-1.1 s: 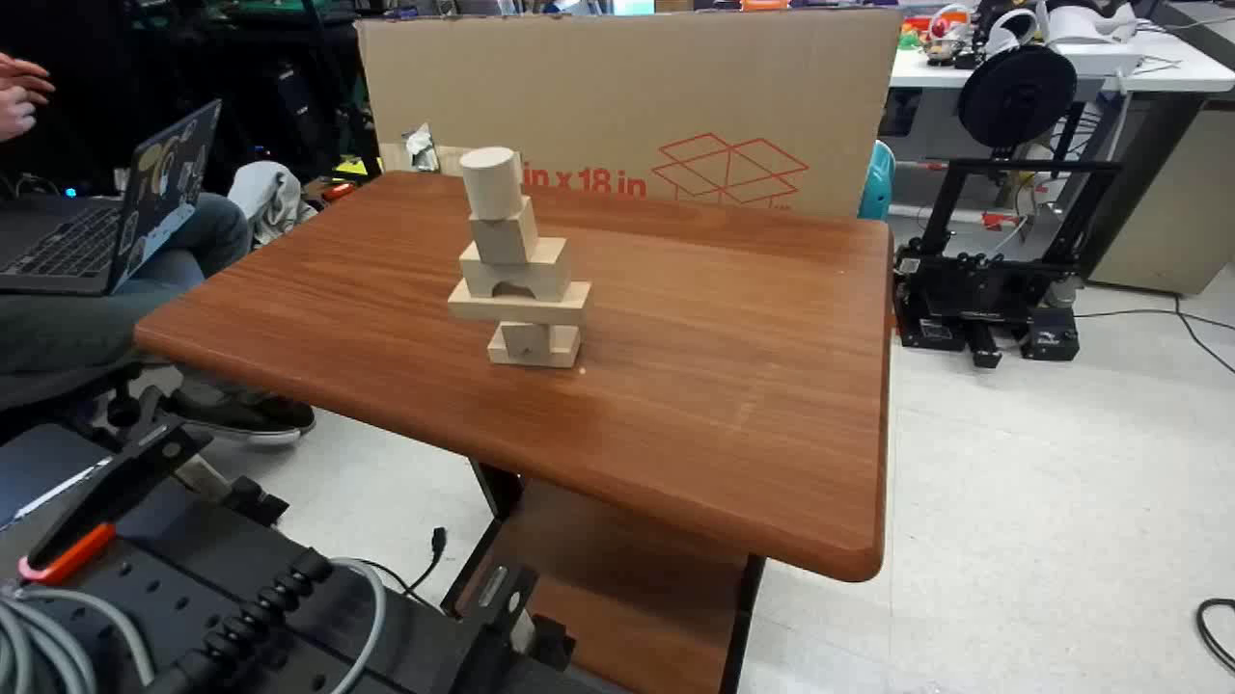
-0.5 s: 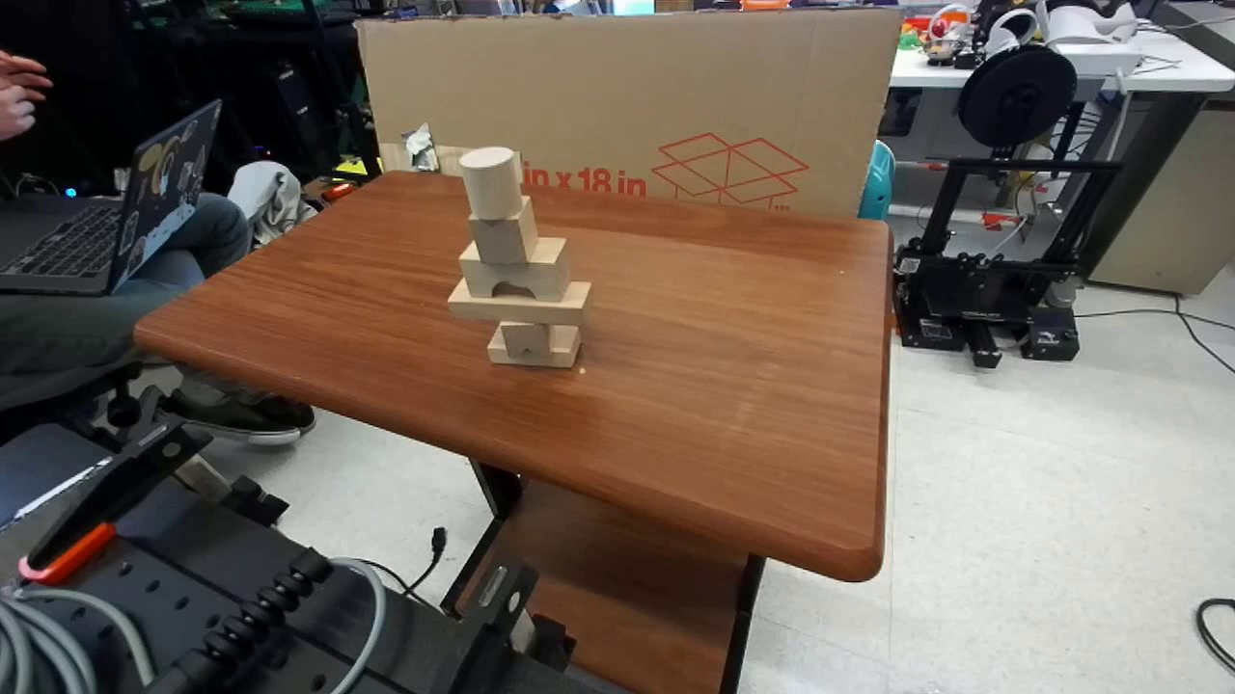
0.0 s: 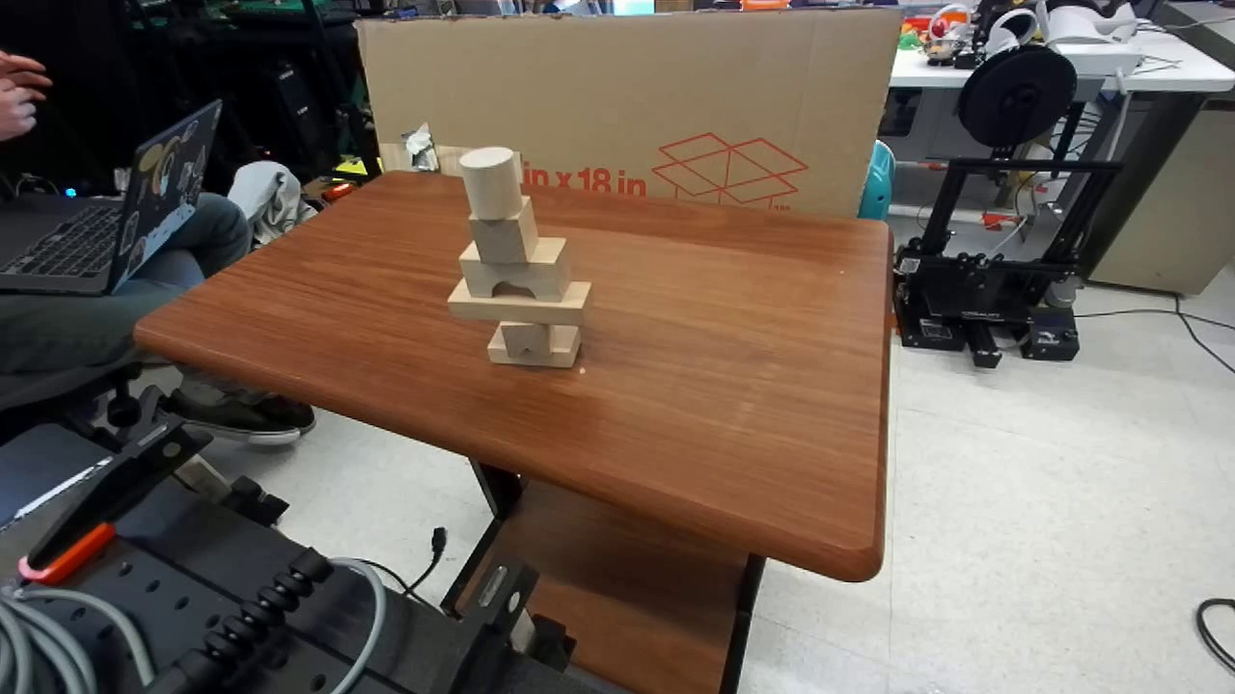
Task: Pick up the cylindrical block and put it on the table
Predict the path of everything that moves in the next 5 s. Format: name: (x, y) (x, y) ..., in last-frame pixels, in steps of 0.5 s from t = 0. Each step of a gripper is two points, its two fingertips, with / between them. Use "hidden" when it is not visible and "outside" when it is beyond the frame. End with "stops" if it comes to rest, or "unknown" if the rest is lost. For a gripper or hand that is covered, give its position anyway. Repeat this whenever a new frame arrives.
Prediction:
wooden cylindrical block: (490, 183) (490, 183) (490, 183) (490, 183) (490, 183) (490, 183) (482, 185) (501, 141) (622, 74) (753, 119) (796, 208)
gripper: outside outside outside (514, 94)/(350, 93) (550, 129)/(404, 121) (552, 168)/(420, 160) (510, 186)/(455, 182) (517, 146)/(465, 142) (663, 57)/(604, 55) (788, 128)/(733, 122) (830, 222)/(782, 214)

